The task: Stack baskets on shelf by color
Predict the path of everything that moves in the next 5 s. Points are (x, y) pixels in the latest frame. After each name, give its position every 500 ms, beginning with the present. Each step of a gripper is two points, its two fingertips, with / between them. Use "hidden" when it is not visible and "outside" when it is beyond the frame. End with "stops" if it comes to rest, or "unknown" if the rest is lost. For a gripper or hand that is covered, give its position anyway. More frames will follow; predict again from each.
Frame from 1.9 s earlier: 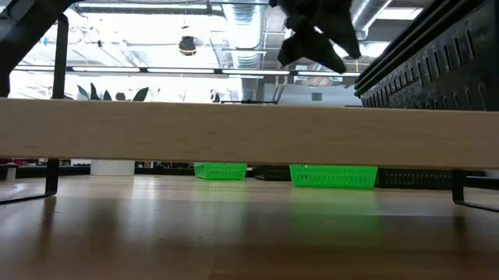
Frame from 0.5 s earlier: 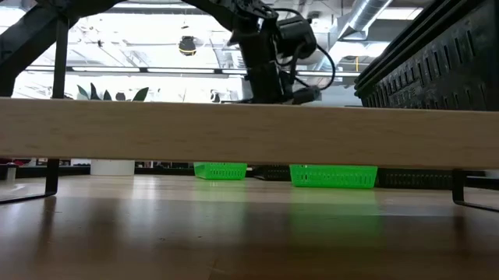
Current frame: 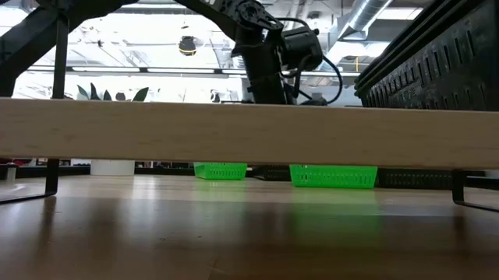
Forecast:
green plastic basket: (334, 169) (325, 170) (303, 138) (270, 78) (246, 22) (278, 20) (283, 26) (312, 27) (319, 27) (320, 27) (315, 29)
left gripper: (284, 164)/(298, 163) (284, 166)/(291, 165) (271, 130)/(276, 130) (248, 74)/(253, 73) (228, 26)/(234, 26) (243, 31)/(249, 31) (263, 68)/(269, 68) (258, 63)/(265, 63) (256, 62)/(263, 62) (256, 65)/(263, 65) (257, 76)/(264, 76)

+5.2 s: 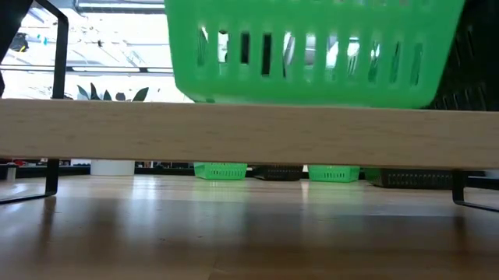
green plastic basket: (313, 30) (333, 32) (342, 45) stops
green plastic basket: (221, 166) (221, 166) (221, 166) (221, 166) (221, 166) (221, 166) (221, 166) (221, 166) (221, 166) hidden (253, 49)
left gripper: (257, 80)/(264, 80) (269, 84)/(276, 84) (268, 96)/(278, 96) (253, 85)/(284, 85) (247, 47)/(278, 45) (251, 91)/(282, 88) (246, 118)/(275, 115) (226, 150)/(247, 148) (223, 157)/(229, 156) (227, 123)/(232, 122) (231, 51)/(236, 50)

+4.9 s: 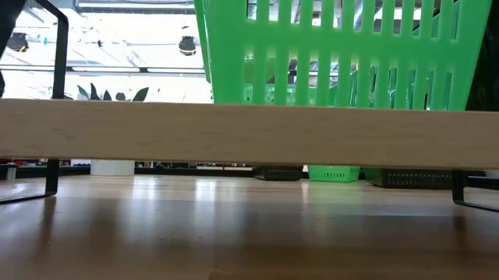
green plastic basket: (342, 47) (342, 47) (332, 39) (322, 31) (303, 45) (303, 45) (303, 45) (303, 45) (295, 57) (292, 61) (292, 61)
green plastic basket: (248, 56) (282, 3) (301, 7) (320, 11) (304, 33) (304, 33) (304, 33) (304, 33) (296, 45) (292, 50) (292, 50)
left gripper: (231, 51)/(236, 50) outside outside (270, 16)/(276, 16) (265, 51)/(271, 51) (251, 31)/(281, 31) (242, 14)/(273, 14) (242, 14)/(273, 14) (242, 14)/(273, 14) (243, 16)/(274, 16) (245, 20)/(276, 20)
right gripper: outside outside outside outside outside outside (343, 54)/(365, 56) (351, 86)/(373, 87) (351, 113)/(373, 115) (349, 132)/(369, 134) (345, 146)/(364, 148)

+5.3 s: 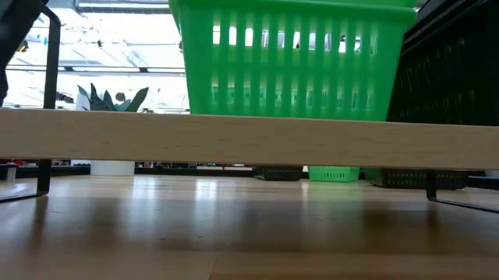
green plastic basket: (334, 168) (302, 168) (283, 168) (283, 168) (283, 168) (283, 168) hidden (276, 37) (282, 33) (291, 32) (299, 37)
small black plastic basket: (278, 167) (251, 167) (235, 166) (235, 166) (235, 166) (235, 166) (221, 166) (212, 166) stops
left gripper: (246, 22)/(277, 22) (246, 22)/(277, 22) (248, 35)/(279, 35) (254, 69)/(284, 68) (258, 113)/(287, 110) (264, 159)/(279, 156) (266, 151)/(271, 149) (259, 77)/(264, 75) (256, 34)/(262, 33) (256, 36)/(269, 36) (253, 45)/(279, 45)
right gripper: (343, 154)/(360, 156) (321, 151)/(339, 153) (308, 149)/(326, 151) outside outside outside outside outside outside outside outside

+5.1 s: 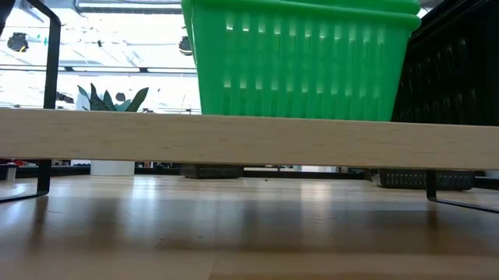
large black plastic basket: (421, 170) (421, 170) (421, 170) (424, 171) (425, 171) (410, 171) (395, 170) (391, 170) stops
left gripper: (253, 47)/(281, 47) (248, 22)/(278, 22) (244, 13)/(274, 13) (243, 12)/(273, 12) (243, 12)/(273, 12) (243, 12)/(273, 12) (244, 13)/(274, 13) (249, 26)/(279, 26) (259, 56)/(288, 55) (264, 100)/(292, 98) (266, 133)/(292, 132)
right gripper: outside outside (380, 159)/(395, 159) (383, 161)/(392, 162) (384, 162)/(391, 163) (374, 162)/(382, 163) (366, 160)/(377, 161) (363, 159)/(379, 159) outside outside outside

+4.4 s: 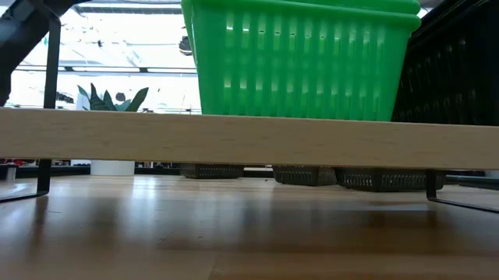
small black plastic basket: (307, 169) (307, 169) (303, 168) (298, 168) (296, 168) hidden (181, 30) (137, 35) (93, 40) (67, 45) (69, 51)
left gripper: (264, 92)/(292, 90) (265, 131)/(293, 129) (268, 143)/(287, 142) (271, 156)/(282, 155) (266, 132)/(271, 131) (237, 51)/(242, 50) outside outside outside (7, 71)/(20, 71) (6, 82)/(30, 82)

